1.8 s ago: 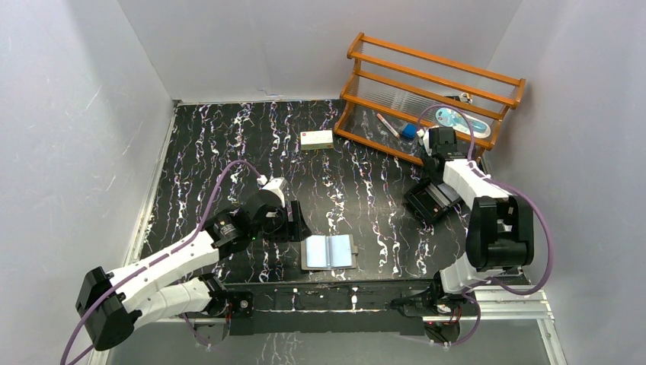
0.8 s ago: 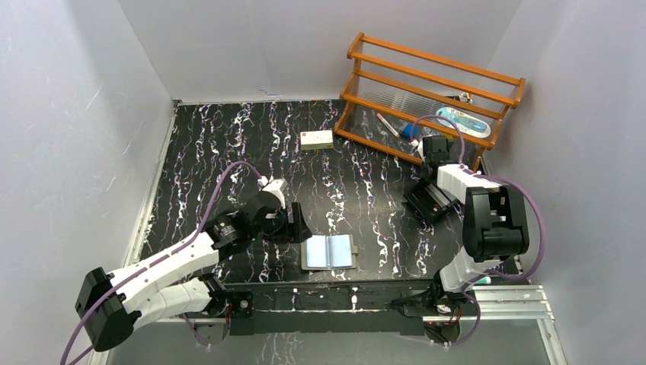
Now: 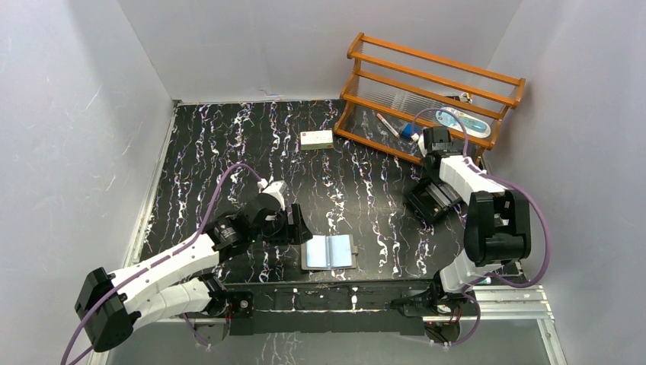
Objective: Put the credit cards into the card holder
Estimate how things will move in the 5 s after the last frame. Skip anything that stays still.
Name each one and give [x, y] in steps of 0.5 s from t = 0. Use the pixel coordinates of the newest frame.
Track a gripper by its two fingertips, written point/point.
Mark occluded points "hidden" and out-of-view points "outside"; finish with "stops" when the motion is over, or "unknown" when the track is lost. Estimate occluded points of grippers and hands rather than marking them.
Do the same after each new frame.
silver credit card: hidden [432, 169] [376, 187] [346, 224] [338, 238] [334, 246] [334, 248] stops
robot's left gripper: [291, 235]/[311, 234] [292, 245]/[309, 244] [297, 248]/[310, 246] [301, 252]/[308, 250] [304, 253]/[305, 253] stops
robot's right gripper: [450, 179]/[450, 179] [431, 159]/[431, 159] [374, 184]/[374, 184] [347, 221]/[347, 221] [341, 232]/[341, 232] [338, 241]/[338, 241] [338, 242]/[338, 242] [337, 244]/[337, 244] [337, 242]/[337, 242] [337, 242]/[337, 242] [337, 248]/[337, 248]

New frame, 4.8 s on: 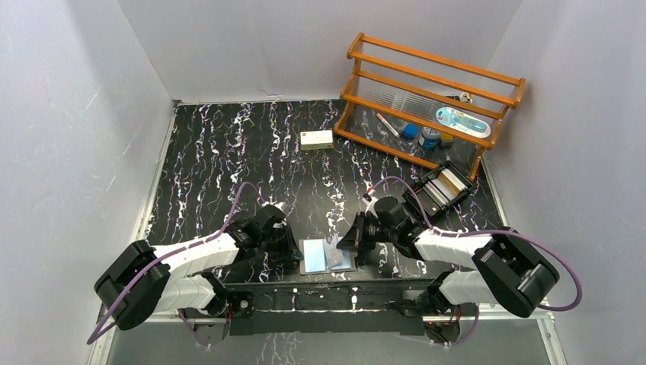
silver credit card: [333, 251] [332, 251] [331, 252] [330, 253] [326, 253] [323, 254] [319, 254] [313, 256] stops
robot's left gripper: [301, 257]/[302, 257] [301, 257]/[302, 257] [301, 257]/[302, 257] [301, 257]/[302, 257] [301, 257]/[302, 257] [301, 257]/[303, 256] [301, 257]/[302, 257] [297, 257]/[299, 256] [288, 243]/[305, 239] [283, 237]/[303, 234] [282, 238]/[302, 236]
robot's right gripper: [337, 245]/[337, 245] [336, 249]/[336, 249] [335, 249]/[335, 249] [333, 248]/[333, 248] [332, 250]/[332, 250] [325, 246]/[331, 248] [318, 251]/[322, 251] [325, 234]/[334, 234] [386, 174]/[400, 172] [435, 173]/[446, 169] [445, 184]/[454, 178]

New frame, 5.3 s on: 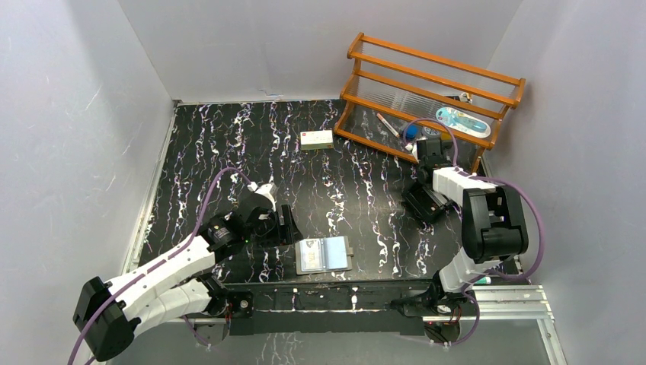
orange credit card: hidden hidden hidden [383, 159] [357, 182] [331, 205] [327, 208] [326, 212] [321, 218] [315, 243] [316, 253]
robot's left gripper: [281, 238]/[302, 236] [282, 238]/[302, 235] [282, 240]/[301, 237] [285, 241]/[304, 238] [293, 235]/[310, 231] [302, 221]/[317, 216] [318, 213]/[327, 210] [324, 214]/[324, 214] [323, 217]/[324, 217] [314, 231]/[315, 230] [313, 254]/[314, 253]
robot's right gripper: [448, 183]/[456, 177] [451, 180]/[453, 179] [451, 179]/[452, 179] [449, 167]/[449, 167] [401, 150]/[401, 150] [346, 196]/[346, 196] [336, 205]/[336, 205] [335, 208]/[335, 208] [335, 211]/[335, 211] [340, 216]/[345, 219] [346, 237]/[354, 239]

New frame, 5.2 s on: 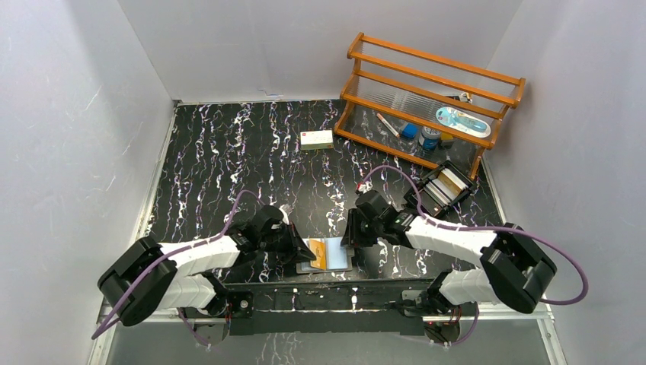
orange credit card: [317, 254] [318, 254] [320, 254] [319, 254] [321, 253] [323, 253] [324, 252] [326, 253] stops
robot's left gripper: [315, 258]/[316, 257] [316, 256]/[317, 255] [317, 258]/[318, 257] [312, 256]/[317, 254] [314, 255]/[315, 254] [315, 256]/[320, 253] [312, 252]/[322, 248] [317, 252]/[328, 249] [321, 250]/[332, 247] stops

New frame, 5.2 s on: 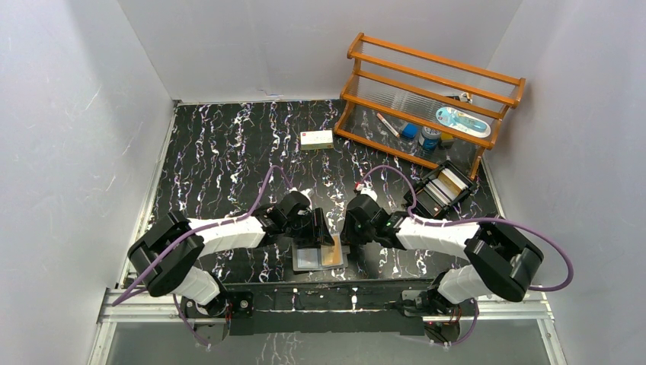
silver credit card: [308, 254] [309, 253] [310, 254] [313, 252] [317, 251] [324, 250] [325, 250] [322, 251] stops
robot's left gripper: [322, 245]/[334, 243] [307, 238]/[321, 233] [290, 250]/[304, 245] [307, 249]/[310, 248] [312, 246]/[315, 244] [314, 244]/[315, 243] [308, 246]/[313, 244] [304, 248]/[313, 244] [307, 244]/[314, 241] stops
robot's right gripper: [340, 238]/[345, 238] [345, 235]/[351, 235] [333, 241]/[337, 241] [332, 242]/[335, 242] [332, 241]/[334, 241] [332, 241]/[334, 241] [334, 242]/[338, 242] [325, 243]/[328, 243] stops

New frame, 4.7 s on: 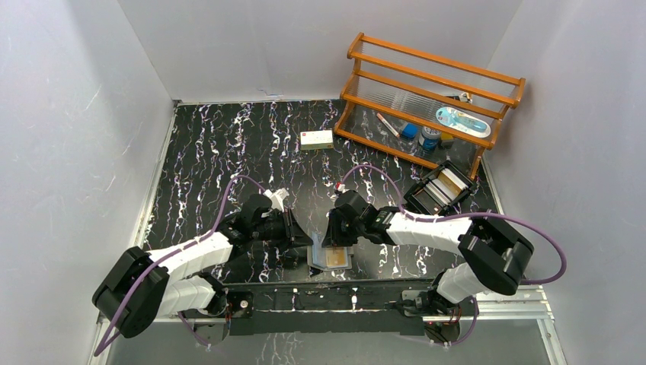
robot's right gripper: [323, 244]/[326, 245] [321, 245]/[328, 245] [315, 244]/[327, 245] [312, 247]/[324, 248] [312, 247]/[323, 248] [320, 248]/[334, 248] [323, 243]/[341, 242] [321, 242]/[340, 239] [317, 243]/[339, 237] stops

